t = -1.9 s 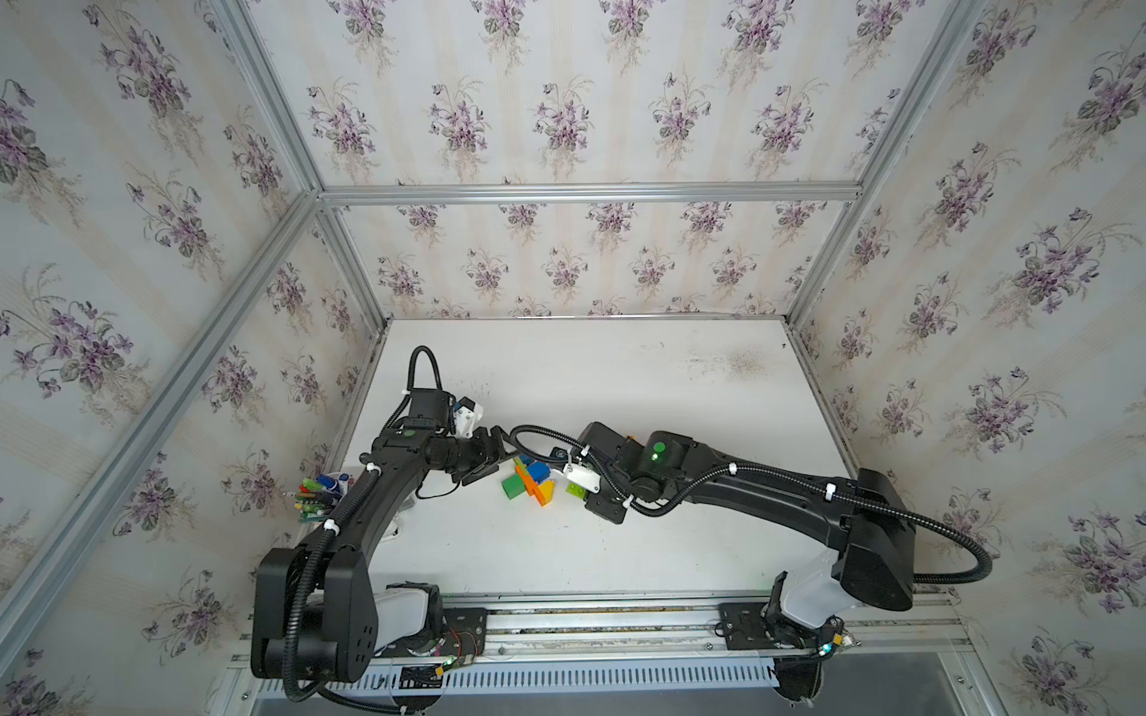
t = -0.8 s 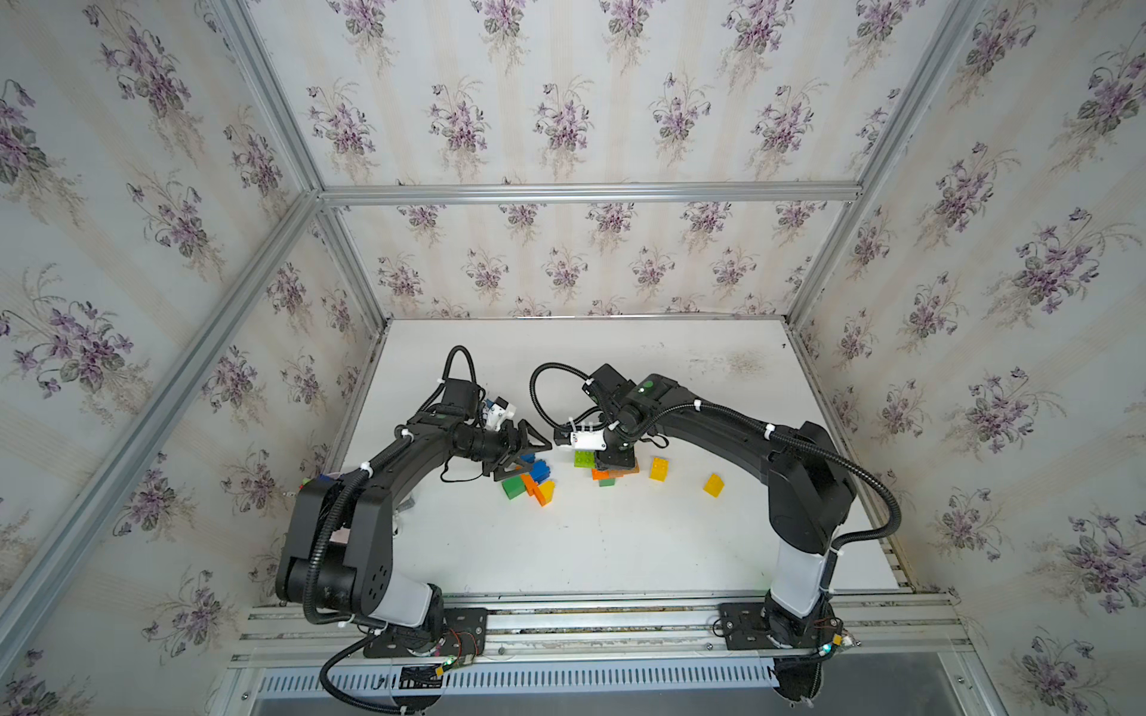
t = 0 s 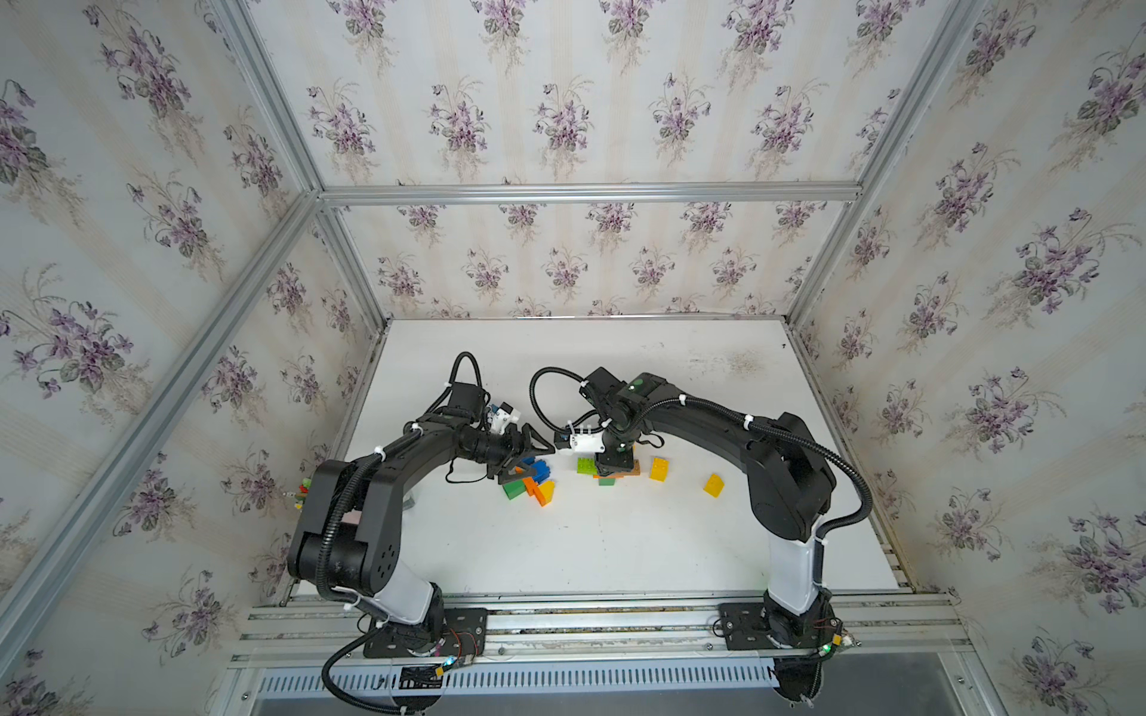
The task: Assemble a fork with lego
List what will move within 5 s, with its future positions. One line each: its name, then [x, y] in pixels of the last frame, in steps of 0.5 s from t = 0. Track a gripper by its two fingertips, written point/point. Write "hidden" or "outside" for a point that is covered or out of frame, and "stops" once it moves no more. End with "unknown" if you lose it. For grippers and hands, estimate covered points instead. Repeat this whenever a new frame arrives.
robot's left gripper: [535, 471]/[554, 451] [535, 472]/[554, 452] [535, 472]/[554, 451] [534, 471]/[554, 451] [530, 452]/[553, 436] [533, 435]/[561, 425] [535, 433]/[562, 423] [539, 437]/[566, 426] stops
robot's right gripper: [602, 473]/[602, 460] [604, 476]/[604, 464] [605, 475]/[606, 462] [604, 486]/[607, 444] [606, 456]/[623, 414] [654, 427]/[693, 409] [662, 426]/[702, 420] [656, 448]/[686, 452] [646, 466]/[668, 469] [650, 466]/[665, 468] [653, 461]/[667, 461]

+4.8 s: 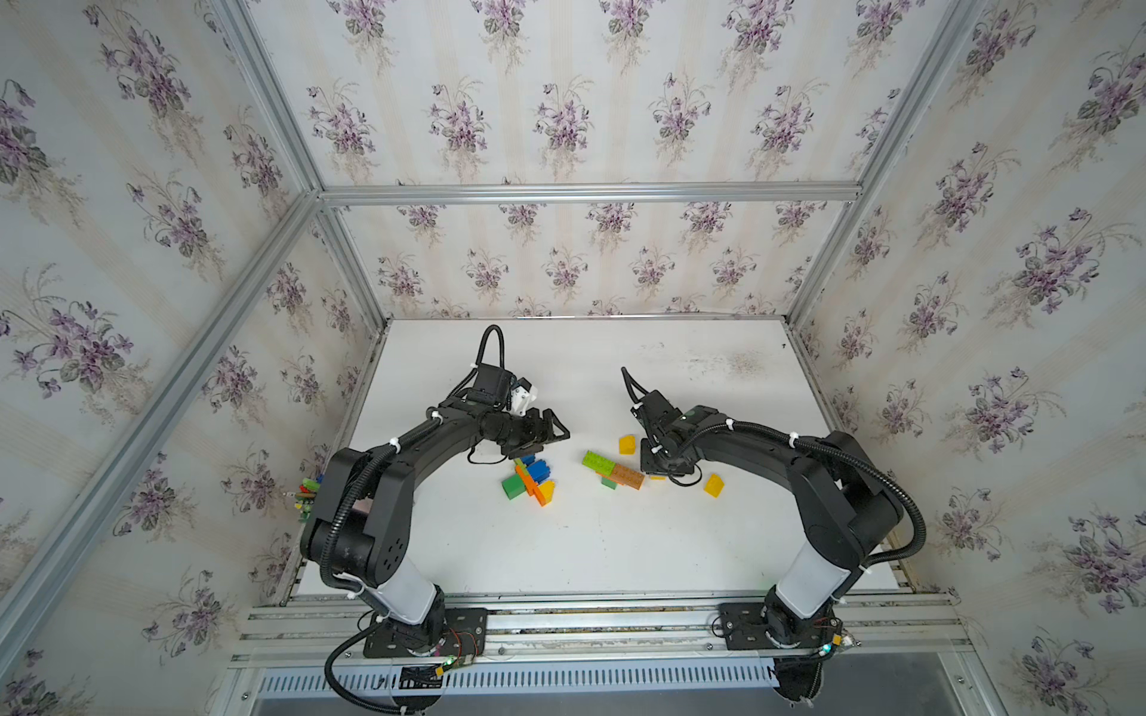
yellow lego brick: [657, 469] hidden hidden hidden hidden hidden hidden hidden hidden hidden [611, 467]
robot's left gripper: [543, 447]/[569, 435] [542, 445]/[569, 432] [530, 445]/[558, 431] [518, 450]/[545, 435] [514, 451]/[540, 435] [514, 452]/[540, 436] [514, 452]/[540, 436] [514, 452]/[539, 436] [512, 451]/[538, 435] [513, 453]/[542, 435] [521, 453]/[549, 436]
robot's right gripper: [652, 466]/[666, 467] [650, 444]/[663, 442] [633, 448]/[643, 439] [614, 464]/[621, 451] [610, 472]/[615, 459] [609, 468]/[615, 456] [611, 472]/[617, 460] [610, 470]/[615, 458] [604, 471]/[608, 458] [605, 474]/[610, 461] [604, 472]/[612, 450]

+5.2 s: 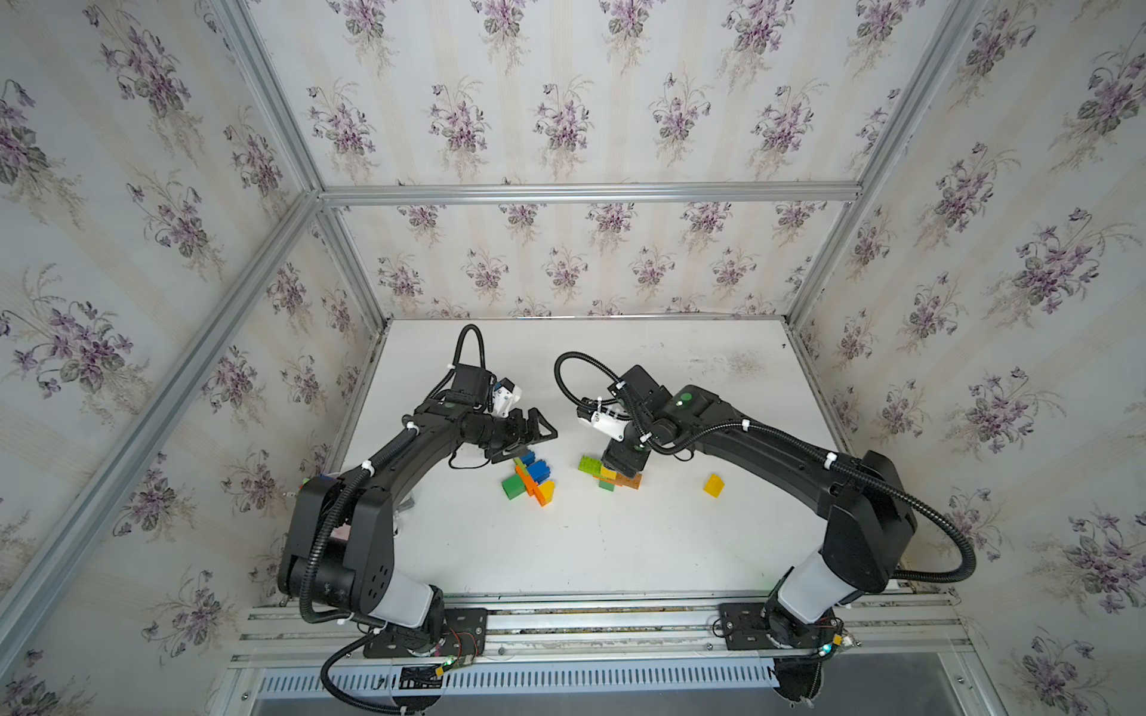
yellow lego brick: [713, 483] [713, 483] [713, 483] [713, 483] [705, 485] [702, 485] [699, 484] [691, 470] [673, 448] [656, 452] [648, 466]
robot's left gripper: [527, 450]/[556, 435] [545, 450]/[575, 439] [553, 450]/[584, 439] [560, 452]/[589, 440] [563, 453]/[591, 442] [563, 455]/[590, 444] [564, 457]/[590, 446] [565, 464]/[591, 452] [572, 472]/[593, 461] [581, 477]/[600, 467] [582, 479]/[599, 470]
robot's right gripper: [606, 465]/[622, 433] [628, 449]/[662, 416] [681, 425]/[723, 422] [689, 462]/[727, 467] [683, 485]/[717, 491] [688, 487]/[715, 489] [692, 488]/[709, 488] [685, 473]/[697, 473] [668, 445]/[679, 441] [646, 456]/[655, 450] [639, 471]/[645, 461]

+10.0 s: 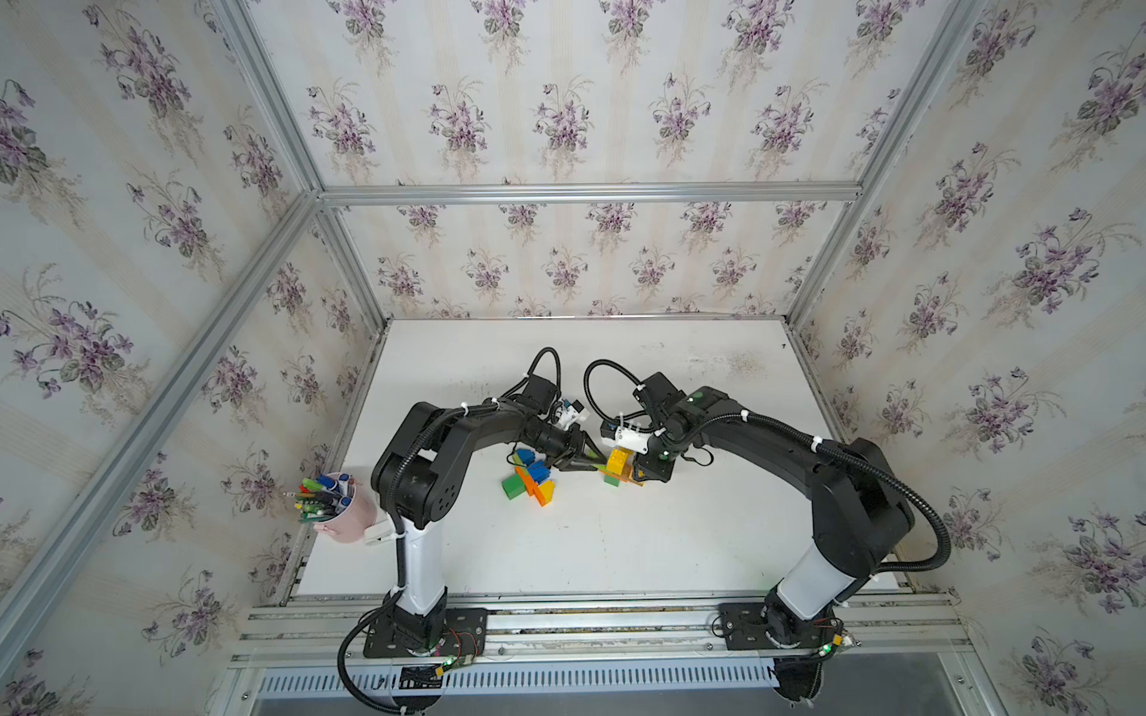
robot's left gripper: [595, 469]/[604, 463] [596, 470]/[604, 464] [594, 469]/[603, 464] [590, 469]/[602, 462] [587, 467]/[601, 460] [586, 467]/[603, 458] [571, 459]/[591, 451] [558, 444]/[581, 440] [543, 433]/[570, 431] [534, 425]/[562, 423] [526, 428]/[554, 425]
robot's right gripper: [637, 477]/[640, 466] [637, 478]/[641, 466] [635, 476]/[639, 464] [634, 475]/[638, 464] [632, 478]/[637, 463] [631, 478]/[637, 460] [633, 459]/[640, 441] [650, 428]/[683, 399] [662, 405]/[693, 394] [634, 417]/[660, 413] [616, 434]/[640, 429]

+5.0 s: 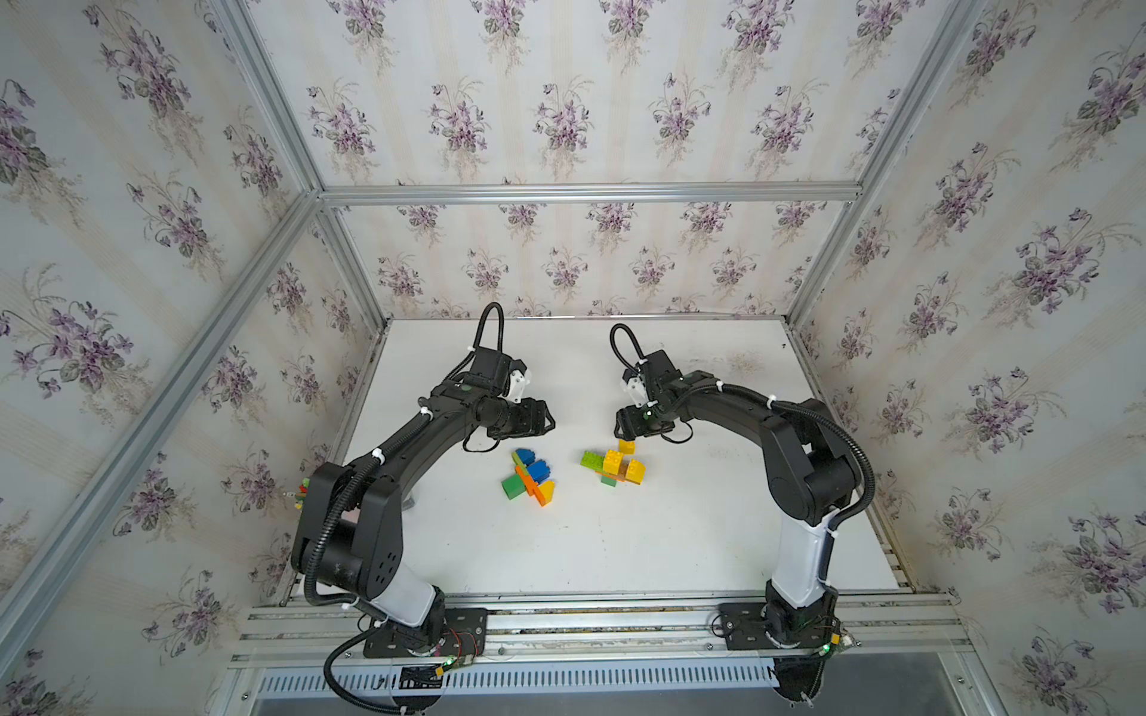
yellow lego brick: [627, 444] [623, 446] [623, 446] [631, 445] [647, 442] [661, 441] [662, 443] [662, 445] [662, 447] [661, 447] hidden
robot's right gripper: [616, 434]/[640, 429] [603, 446]/[626, 440] [606, 443]/[626, 438] [617, 450]/[638, 444] [649, 442]/[668, 441] [640, 430]/[664, 426] [634, 430]/[656, 426] [645, 444]/[668, 440] [653, 454]/[676, 450] [651, 448]/[670, 441] [654, 457]/[670, 451]

